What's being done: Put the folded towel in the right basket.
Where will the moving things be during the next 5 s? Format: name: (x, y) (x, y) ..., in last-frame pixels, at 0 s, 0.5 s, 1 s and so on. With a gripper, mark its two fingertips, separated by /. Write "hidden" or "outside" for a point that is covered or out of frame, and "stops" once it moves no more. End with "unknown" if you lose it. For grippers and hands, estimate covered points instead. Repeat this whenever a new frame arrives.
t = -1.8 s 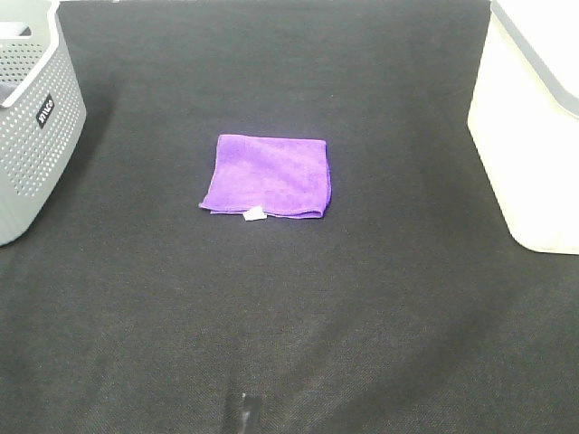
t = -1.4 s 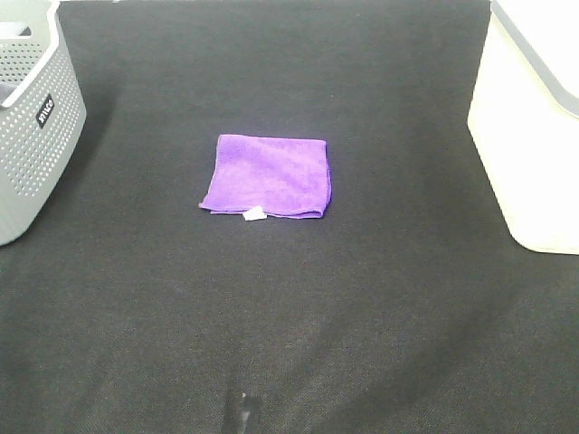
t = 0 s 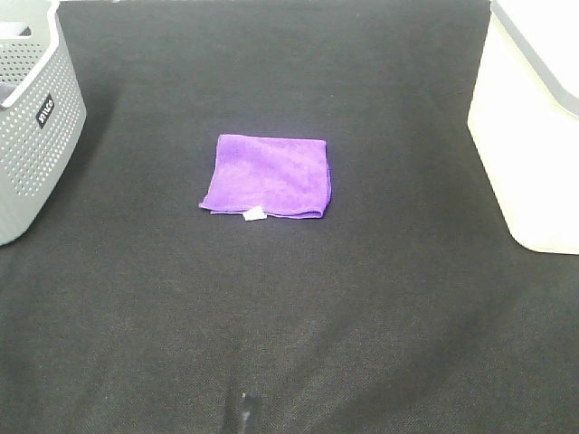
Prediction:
folded purple towel: (269, 176) (269, 176) (269, 176) (269, 176) (269, 176) (269, 176) (269, 176) (269, 176) (269, 176) (265, 179) (274, 156)
black robot gripper: outside outside outside outside outside (292, 54)/(364, 96) (289, 93)/(354, 129) (299, 146)/(356, 171) (295, 152)/(346, 177) (284, 160)/(317, 171) (273, 169)/(289, 166)

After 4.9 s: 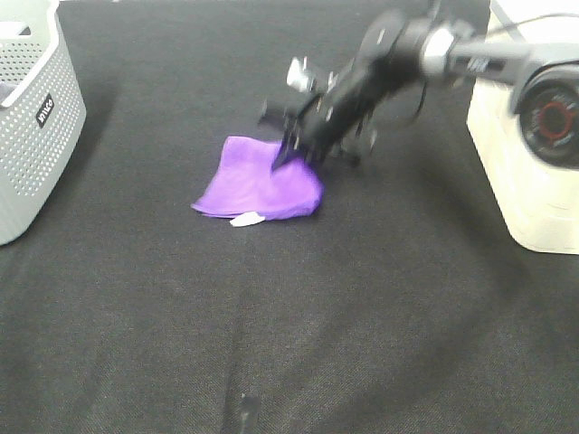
folded purple towel: (261, 181) (351, 6) hidden hidden hidden hidden hidden hidden hidden hidden hidden

